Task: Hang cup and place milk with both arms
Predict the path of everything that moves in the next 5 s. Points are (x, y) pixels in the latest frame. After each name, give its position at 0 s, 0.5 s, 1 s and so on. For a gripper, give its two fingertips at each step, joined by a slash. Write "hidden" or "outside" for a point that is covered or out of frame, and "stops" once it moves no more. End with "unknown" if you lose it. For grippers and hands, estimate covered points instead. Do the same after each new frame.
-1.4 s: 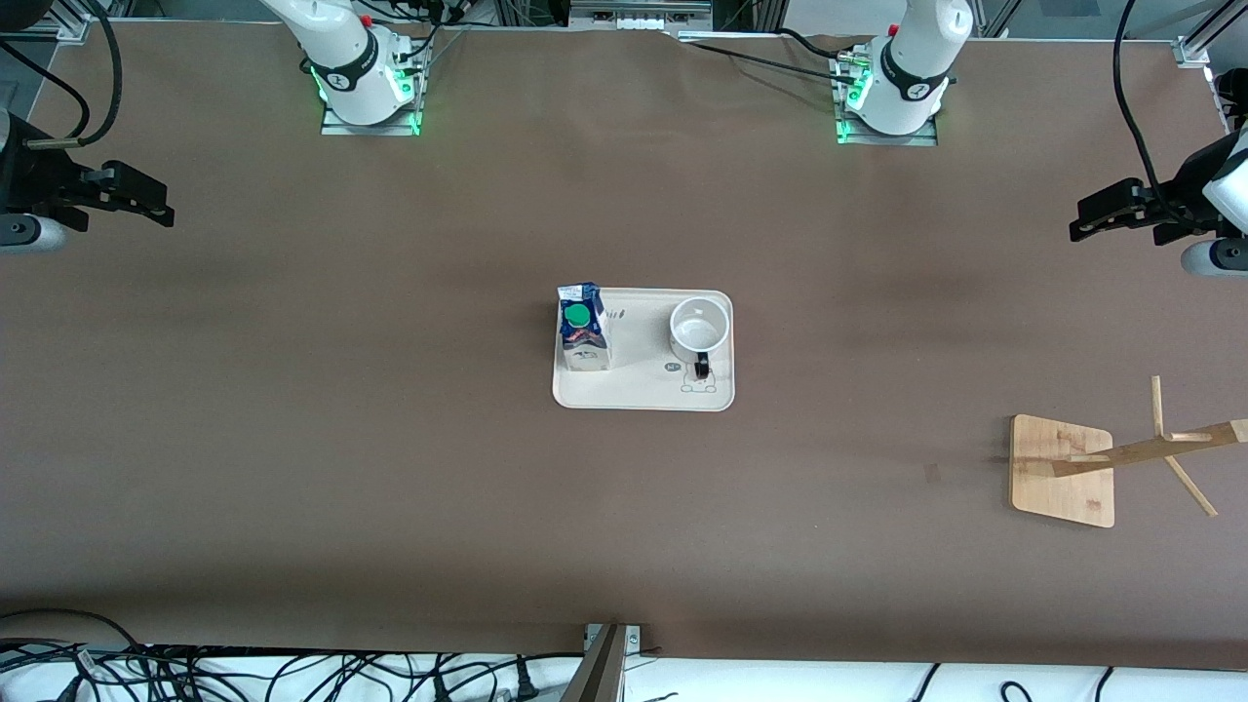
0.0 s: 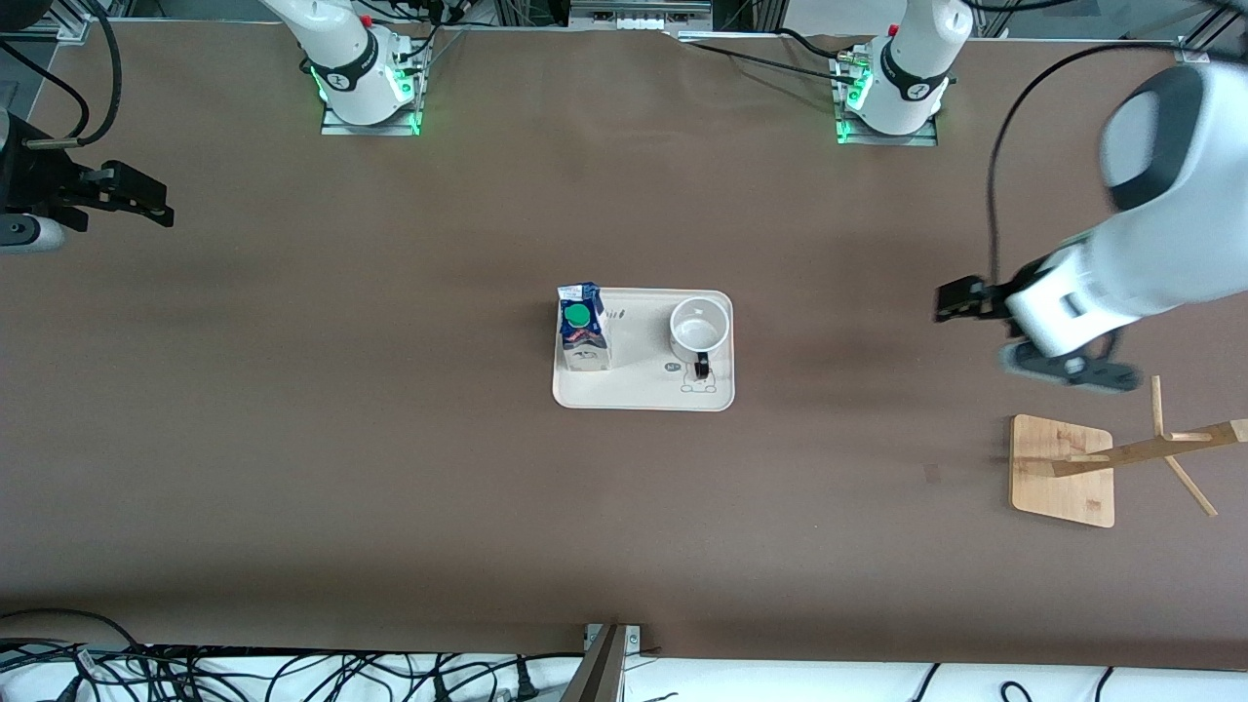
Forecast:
white smiley mug: (700, 331) (700, 331) (700, 331) (700, 331) (700, 331) (700, 331) (700, 331) (700, 331) (700, 331) (700, 331) (745, 360)
robot's left gripper: (942, 313)/(1009, 328) (819, 314)/(879, 336) (743, 338)/(796, 358) (698, 324)/(751, 340) (653, 303)/(708, 312) (645, 303)/(698, 312) (645, 309)/(696, 318) (642, 301)/(691, 317) (640, 297)/(686, 314) (663, 310)/(681, 316) (711, 350)/(715, 352)

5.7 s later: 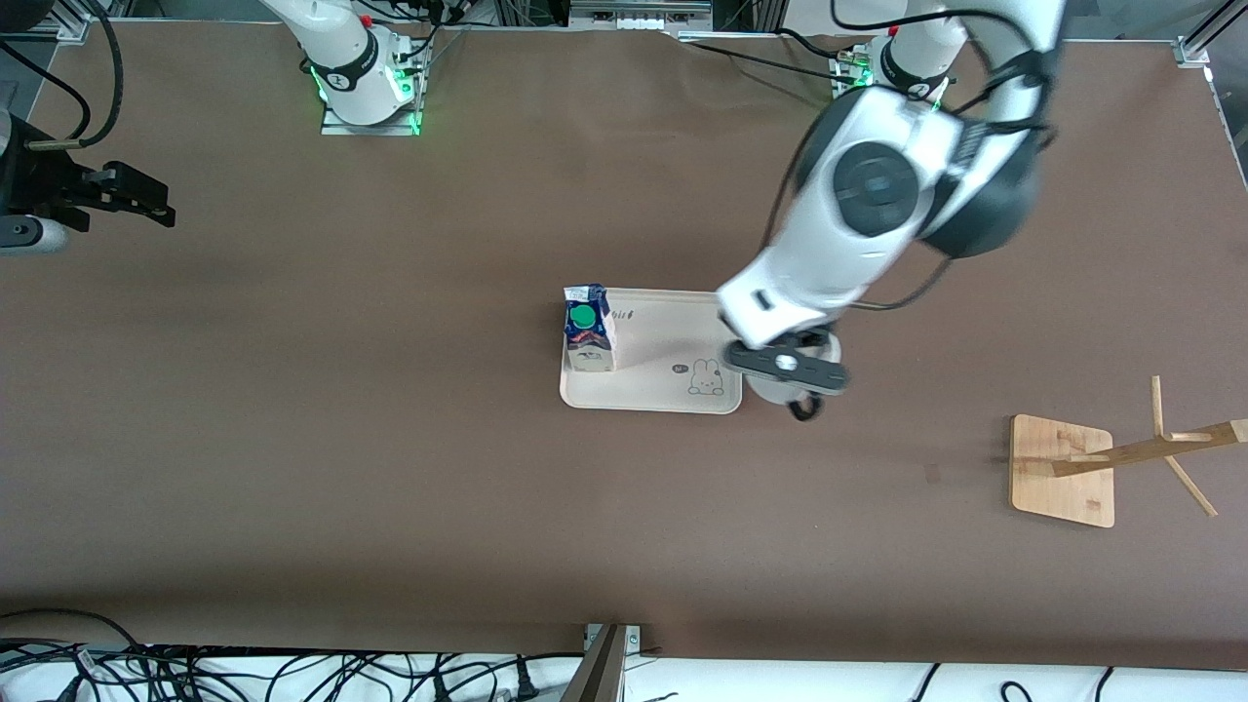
white smiley mug: (796, 376) (899, 427) (992, 469) (1027, 461) (1061, 454) (1084, 440) (1091, 416) (1111, 413) (1122, 417) (1129, 426) (1135, 437)
blue and white milk carton: (589, 328) (589, 328) (589, 328) (589, 328) (589, 328) (589, 328) (589, 328) (589, 328) (589, 328) (519, 325) (410, 320)
robot's left gripper: (761, 345)/(765, 346) (916, 417)/(922, 417) (950, 452)/(955, 452) (1003, 451)/(1008, 451) (1033, 438)/(1038, 438) (1036, 417)/(1042, 417) (1044, 394)/(1049, 395) (1068, 393)/(1074, 393) (1080, 398)/(1085, 399) (1078, 400)/(1083, 401) (1089, 400)/(1094, 401)
robot's right gripper: (91, 224)/(170, 220) (157, 221)/(231, 211) (245, 248)/(315, 231) (371, 280)/(435, 271) (469, 283)/(533, 292) (512, 311)/(573, 319) (551, 308)/(611, 308) (558, 324)/(617, 323) (569, 327)/(609, 326) (570, 304)/(598, 304) (417, 290)/(448, 289)

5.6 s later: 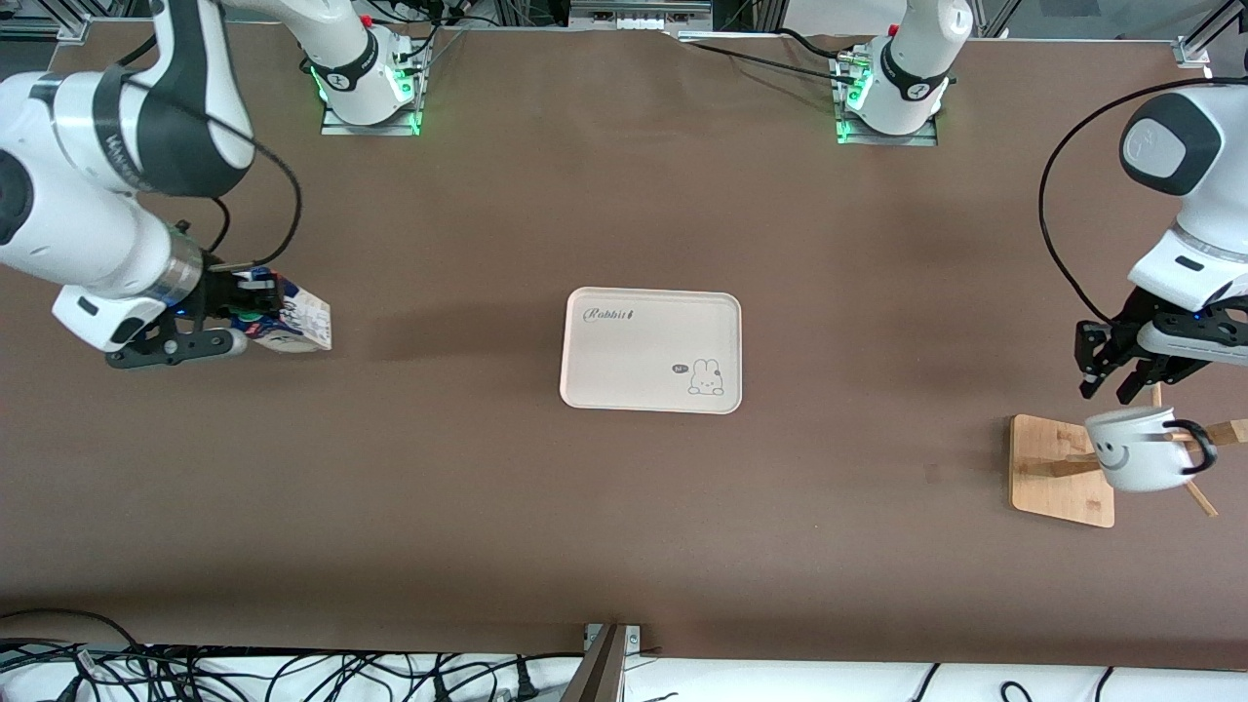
robot's left gripper: (1086, 394)/(1119, 399) (1074, 325)/(1150, 342) (1042, 291)/(1118, 308) (1004, 278)/(1079, 288) (1008, 282)/(1083, 290) (1016, 276)/(1094, 284) (1013, 275)/(1091, 283) (1015, 260)/(1094, 268) (1018, 252)/(1097, 259) (1021, 238)/(1100, 249) (1026, 237)/(1104, 240)
robot's right gripper: (243, 316)/(273, 312) (253, 333)/(279, 328) (248, 332)/(292, 324) (237, 332)/(292, 321) (156, 305)/(223, 289) (69, 247)/(150, 231) (103, 254)/(178, 235) (94, 241)/(170, 234) (40, 206)/(120, 204) (52, 198)/(131, 195) (50, 199)/(129, 196)

